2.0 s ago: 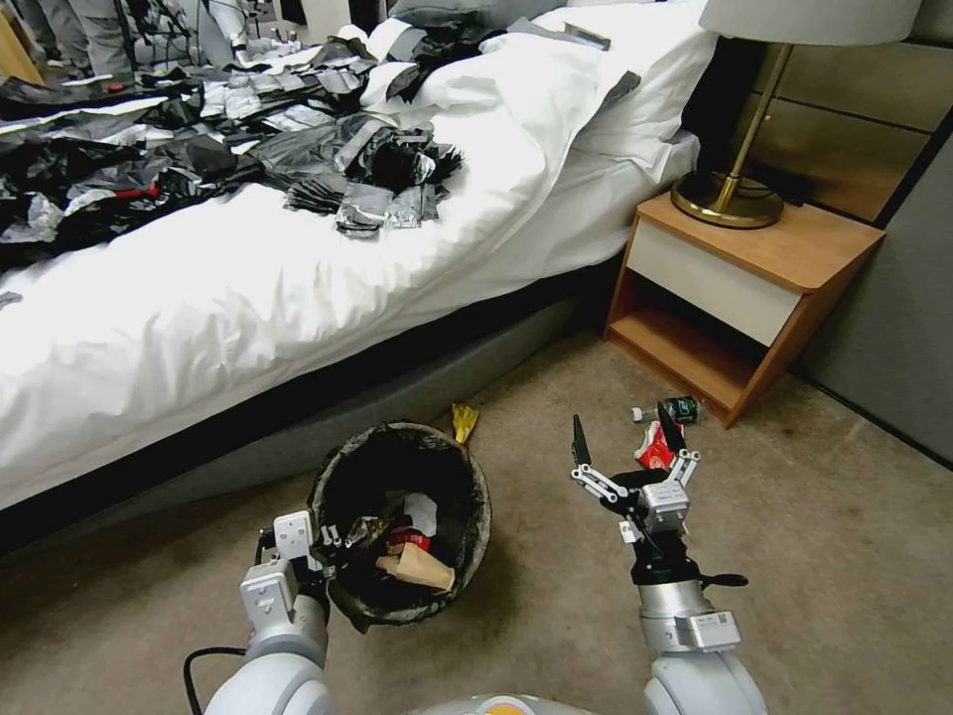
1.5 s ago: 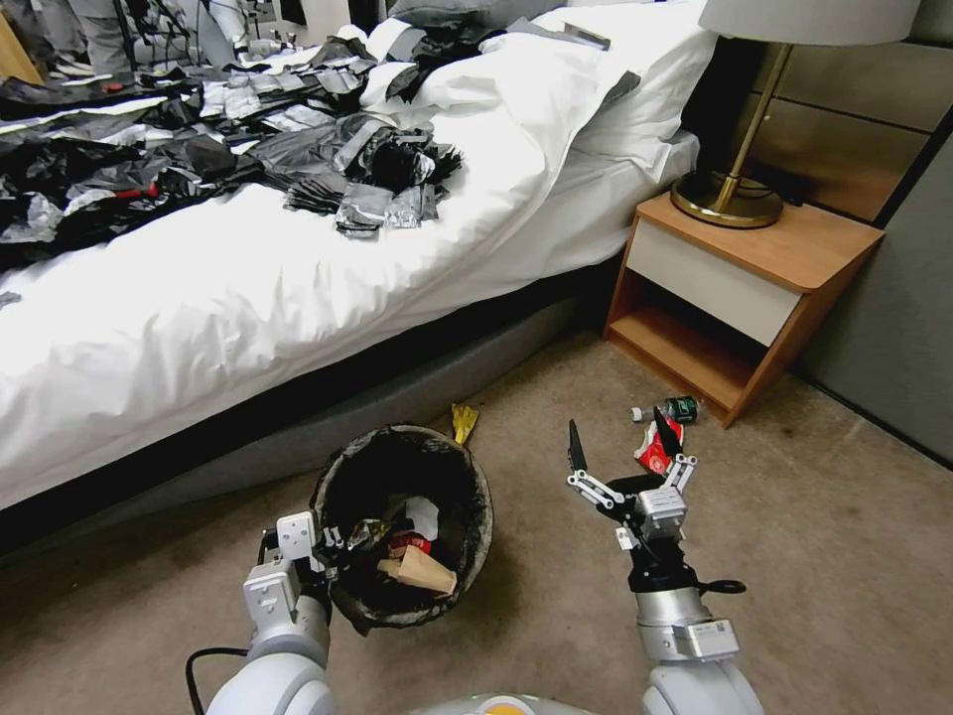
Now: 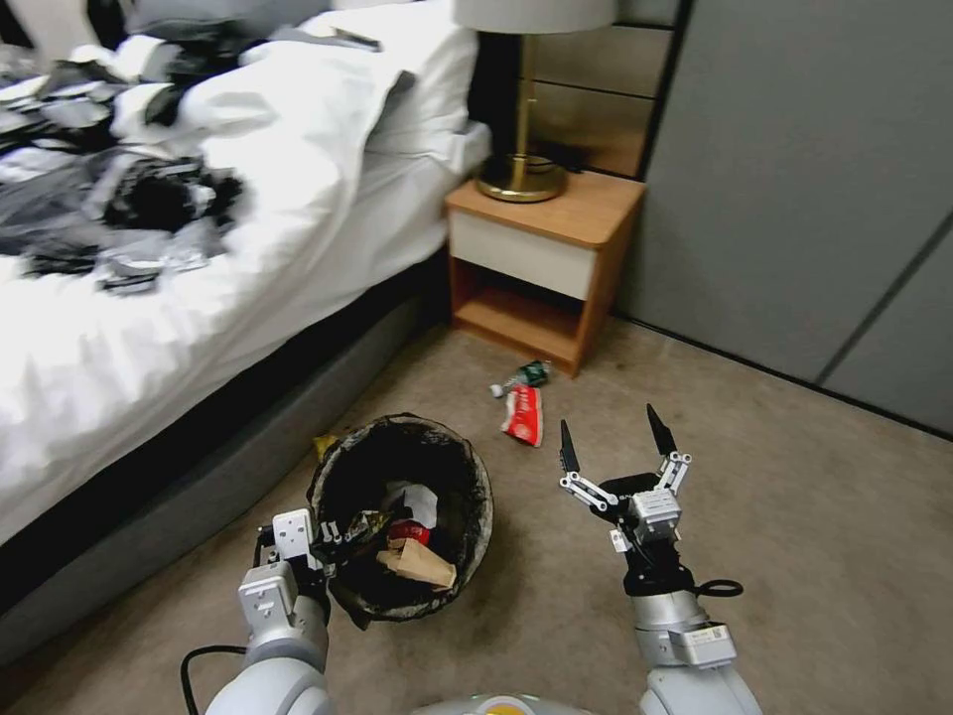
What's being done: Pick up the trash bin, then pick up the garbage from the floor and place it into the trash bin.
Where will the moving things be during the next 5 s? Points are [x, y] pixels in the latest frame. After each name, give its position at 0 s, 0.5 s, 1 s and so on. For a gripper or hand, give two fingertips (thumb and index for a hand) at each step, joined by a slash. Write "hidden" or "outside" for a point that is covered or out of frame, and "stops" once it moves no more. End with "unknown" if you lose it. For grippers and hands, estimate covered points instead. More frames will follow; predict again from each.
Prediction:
black lined trash bin: [401, 517] [401, 511] [400, 510] [400, 509] [399, 509] [399, 509] [387, 498] [383, 498] [381, 504] stops
crushed red and white paper cup: [523, 414] [500, 413] [500, 445] [499, 476] [499, 501] [499, 499] stops
clear plastic bottle with green label: [521, 378] [497, 377] [498, 403] [498, 430] [499, 451] stops
robot's left gripper: [322, 503]/[323, 503] [321, 497]/[322, 497] [321, 495]/[321, 495] [319, 494]/[320, 493] [319, 494]/[319, 494] [319, 495]/[319, 495] [302, 485]/[302, 485] [300, 488]/[301, 488] [298, 492]/[299, 492] stops
robot's right gripper: [647, 409]/[565, 424] [646, 410]/[565, 425] [642, 415]/[562, 431] [640, 416]/[561, 433] [635, 411]/[555, 432] [620, 425]/[542, 447] [563, 455]/[499, 476] [538, 488]/[486, 505] [503, 483]/[455, 497] [508, 492]/[462, 506] [508, 493]/[479, 504]

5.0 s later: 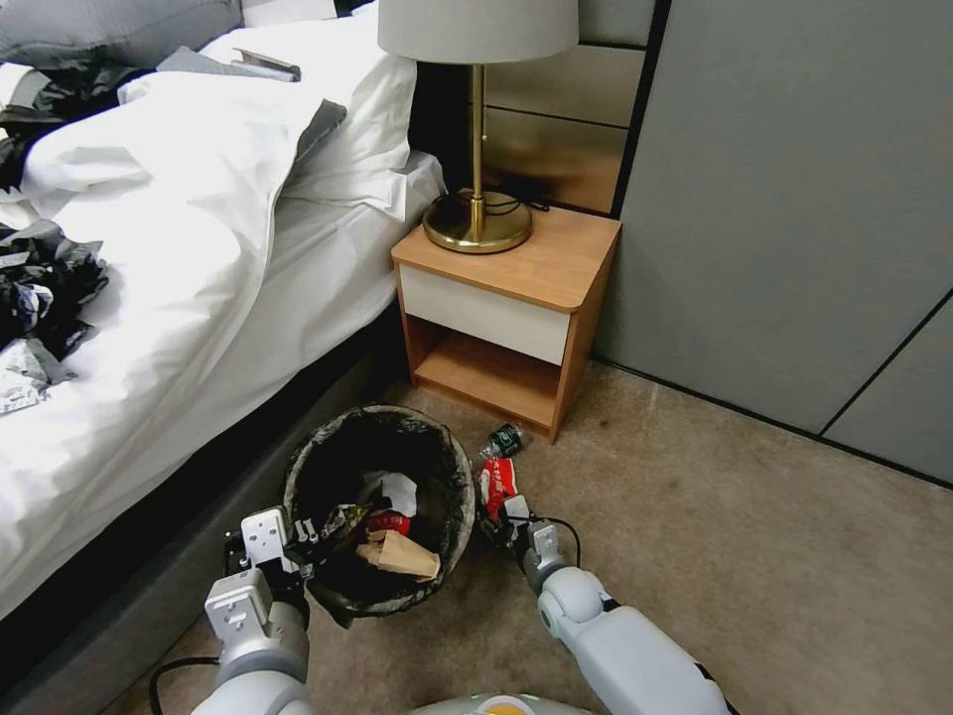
crushed red and white paper cup: [497, 493] [493, 488] [490, 478] [499, 422] [427, 413] [410, 485] [412, 513] [404, 513] [400, 512] [396, 509] [393, 507]
robot's right gripper: [508, 493]/[479, 504] [493, 500]/[488, 502] [499, 491]/[499, 491] [507, 441]/[507, 441] [457, 398]/[457, 399] [422, 527]/[421, 527] [438, 513]/[427, 526] [454, 494]/[413, 544] [472, 447]/[411, 510] [576, 418]/[499, 444] [577, 450]/[504, 475]

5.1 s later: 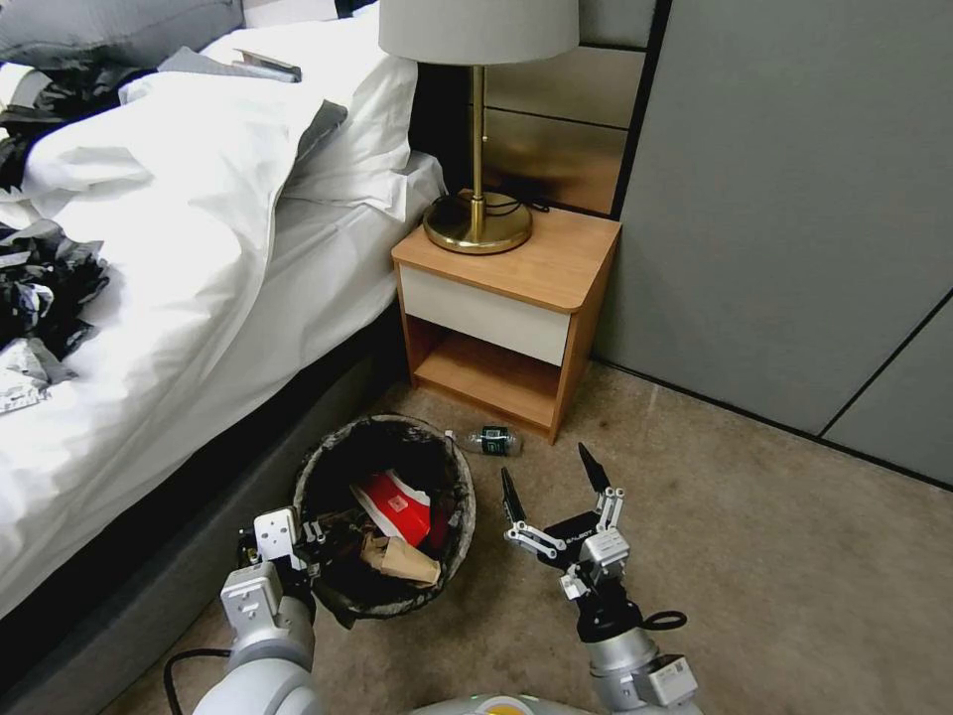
black lined trash bin: [384, 517] [384, 517] [384, 517] [378, 517] [373, 517] [369, 517] [368, 519] [369, 523] [369, 527] stops
crushed red and white paper cup: [393, 506] [394, 506] [395, 505] [387, 505] [381, 505] [377, 505] [375, 507] [377, 512] [376, 517] stops
robot's left gripper: [304, 502]/[304, 502] [304, 502]/[304, 502] [304, 502]/[304, 502] [301, 503]/[301, 503] [282, 502]/[283, 502] [280, 505]/[280, 505] [284, 508]/[285, 508] [287, 512]/[287, 511] [285, 518]/[286, 518] stops
robot's right gripper: [577, 449]/[504, 474] [573, 445]/[500, 473] [571, 441]/[497, 470] [557, 416]/[488, 454] [533, 401]/[490, 450] [506, 403]/[478, 454] [471, 413]/[454, 464] [480, 419]/[459, 465] [499, 430]/[472, 470] [518, 443]/[487, 477] [522, 442]/[491, 473]

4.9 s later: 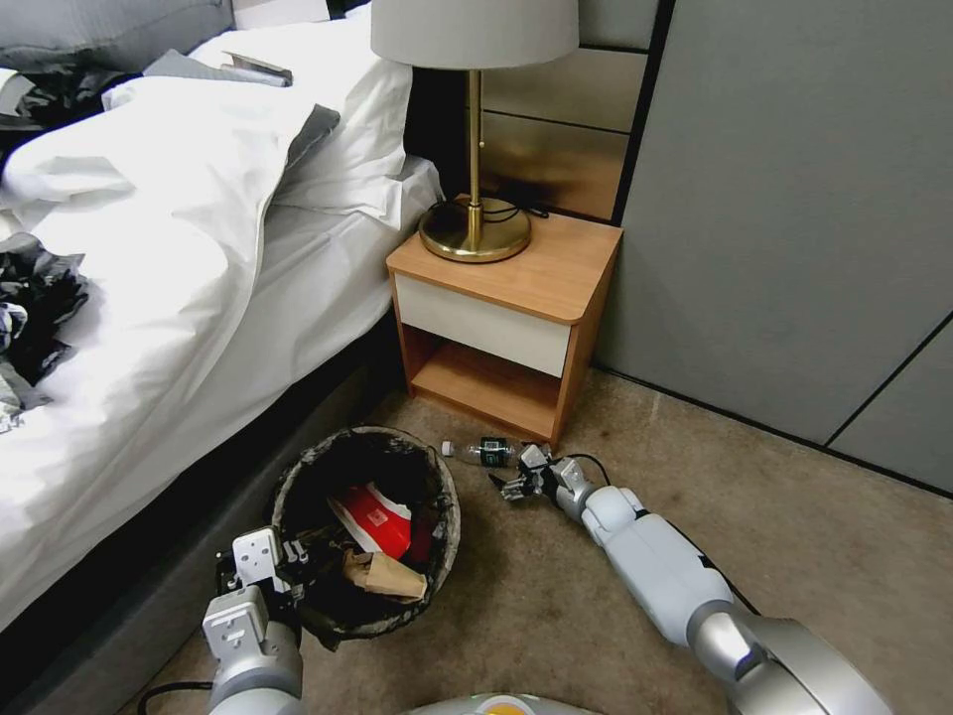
clear plastic bottle with green label: [484, 451] [484, 451] [484, 451] [484, 451] [484, 451] [484, 451] [484, 451] [483, 452] [482, 454] [479, 441] [475, 419]
robot's right gripper: [522, 444]/[490, 476] [520, 417]/[492, 454] [515, 438]/[493, 479] [519, 429]/[499, 469] [516, 429]/[495, 469] [510, 423]/[489, 463] [504, 427]/[482, 466] [504, 435]/[481, 472] [507, 446]/[482, 482] [502, 449]/[486, 470] [496, 453]/[488, 464]

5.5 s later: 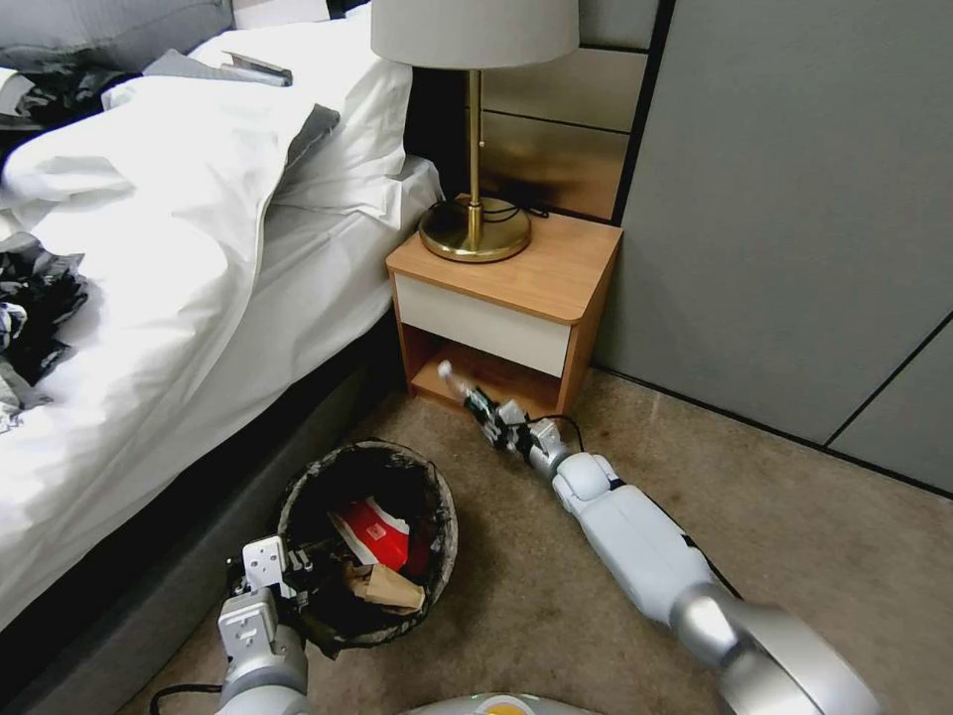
crushed red and white paper cup: [371, 535] [376, 531] [380, 527] [380, 530] [385, 534] [399, 536] [395, 537] [391, 537] [389, 540] [390, 547] [392, 554]
clear plastic bottle with green label: [471, 396] [432, 389] [415, 451] [400, 489] [394, 499] [407, 506] [402, 506] [397, 505] [395, 508] [396, 515] [398, 521]
robot's left gripper: [284, 533]/[285, 533] [289, 527]/[289, 527] [291, 520]/[291, 520] [293, 522]/[293, 522] [303, 525]/[303, 525] [306, 525]/[306, 524] [300, 530]/[301, 530] [294, 530]/[295, 530] [297, 527]/[297, 527] [294, 532]/[295, 532] [293, 537]/[294, 537]
robot's right gripper: [488, 414]/[478, 423] [460, 372]/[446, 382] [435, 467]/[422, 485] [422, 491]/[410, 508] [414, 491]/[383, 536] [420, 485]/[380, 547] [422, 403]/[364, 470] [544, 404]/[475, 431] [558, 416]/[491, 441] [566, 403]/[499, 427] [566, 396]/[499, 421]

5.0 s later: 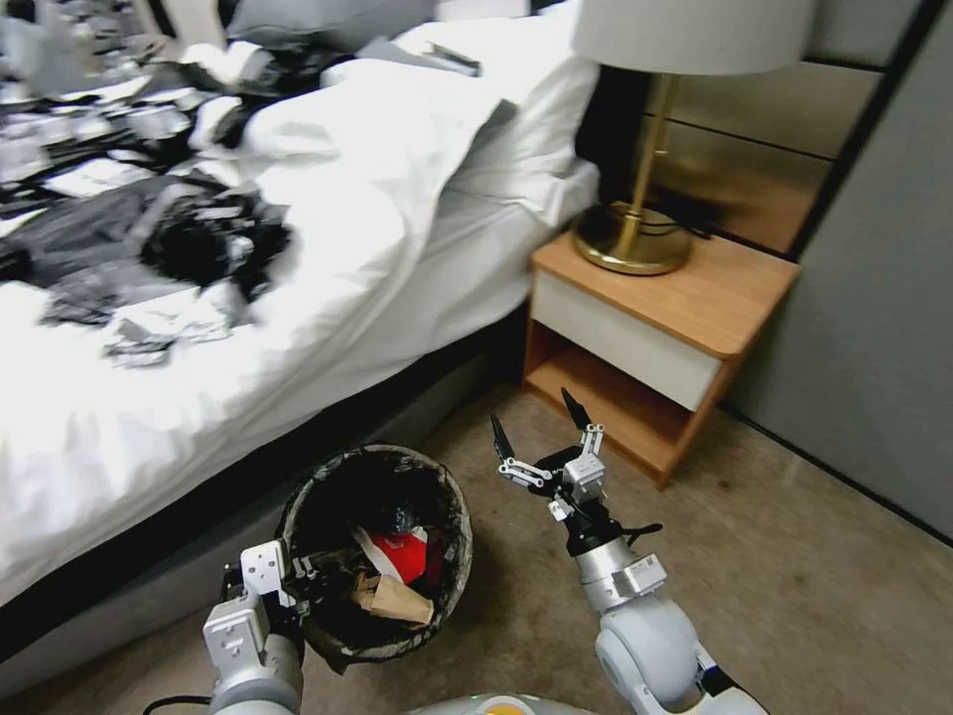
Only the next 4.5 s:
human hand (near person) on the left: outside outside outside [152, 136]/[161, 147] [164, 137]/[174, 152] [164, 139]/[176, 153] [161, 133]/[171, 145] [167, 141]/[179, 158] [167, 141]/[179, 158] [158, 131]/[173, 145]
human hand (far person) on the right: outside outside outside outside outside [338, 27]/[343, 37] [338, 30]/[343, 40] [337, 27]/[341, 39] [301, 55]/[308, 63] [292, 67]/[301, 76]
robot's right gripper: [566, 396]/[499, 421] [559, 395]/[493, 421] [554, 397]/[488, 423] [552, 404]/[487, 432] [551, 435]/[499, 484] [579, 480]/[548, 536] [581, 477]/[564, 531] [566, 486]/[553, 539] [562, 497]/[548, 550] [571, 496]/[555, 543]

